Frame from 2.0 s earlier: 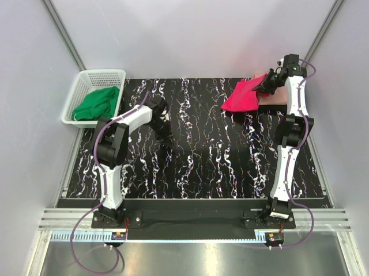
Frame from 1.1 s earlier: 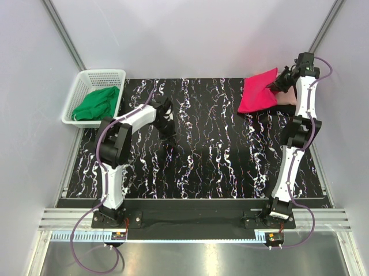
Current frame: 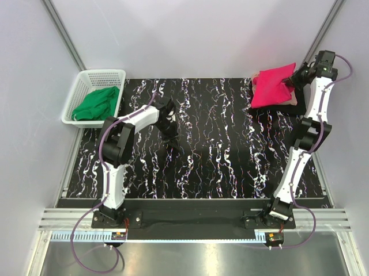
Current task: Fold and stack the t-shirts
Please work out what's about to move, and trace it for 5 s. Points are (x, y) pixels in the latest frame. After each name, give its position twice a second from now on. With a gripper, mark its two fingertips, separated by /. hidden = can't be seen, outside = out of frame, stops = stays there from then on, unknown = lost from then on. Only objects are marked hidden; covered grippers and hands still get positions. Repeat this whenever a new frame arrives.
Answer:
folded red t-shirt: (273, 87) (275, 87) (277, 87) (279, 87) (283, 86) (284, 89) (283, 94) (284, 98) stops
robot's left gripper: (180, 148)/(180, 148) (180, 150)/(180, 150) (179, 152)/(179, 152) (179, 152)/(179, 152) (180, 152)/(180, 152) (179, 153)/(179, 153) (180, 152)/(180, 152) (181, 147)/(182, 147) (192, 122)/(194, 121) (218, 121)/(221, 119) (230, 121)/(233, 119)
robot's right gripper: (284, 82)/(284, 82) (288, 83)/(288, 83) (289, 83)/(289, 83) (291, 83)/(291, 83) (295, 79)/(295, 79) (291, 86)/(291, 87) (288, 94)/(290, 96) (303, 79)/(303, 80) (278, 89)/(279, 91) (277, 91)/(278, 93) (276, 93)/(277, 96)

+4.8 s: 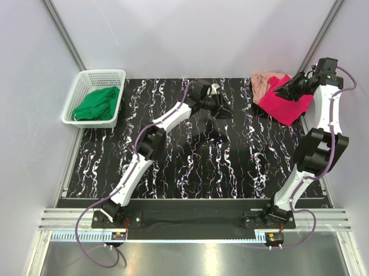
robot's left gripper: (233, 116)/(235, 113) (218, 134)/(221, 132) (210, 146)/(212, 144) (205, 153)/(207, 152) (203, 151)/(205, 150) (195, 146)/(198, 145) (189, 141)/(192, 141) (188, 145)/(191, 145) (189, 146)/(192, 146) (184, 146)/(188, 145) (175, 153)/(180, 153)
robot's right gripper: (274, 92)/(276, 94) (282, 80)/(283, 83) (282, 79)/(283, 83) (283, 80)/(284, 84) (285, 103)/(286, 109) (285, 112)/(287, 119) (290, 121)/(292, 127) (289, 113)/(292, 118) (281, 116)/(287, 120) (279, 114)/(279, 114) (277, 130)/(296, 137)

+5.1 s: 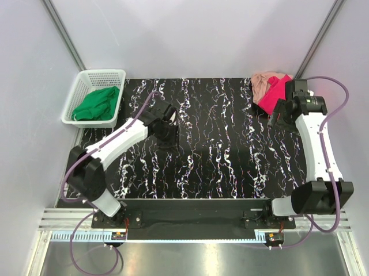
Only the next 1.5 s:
robot's left gripper: (173, 152)/(179, 152) (163, 154)/(170, 154) (164, 152)/(170, 153) (165, 150)/(172, 151)
robot's right gripper: (275, 128)/(293, 134) (283, 111)/(301, 118) (285, 104)/(303, 113) (287, 105)/(305, 113)

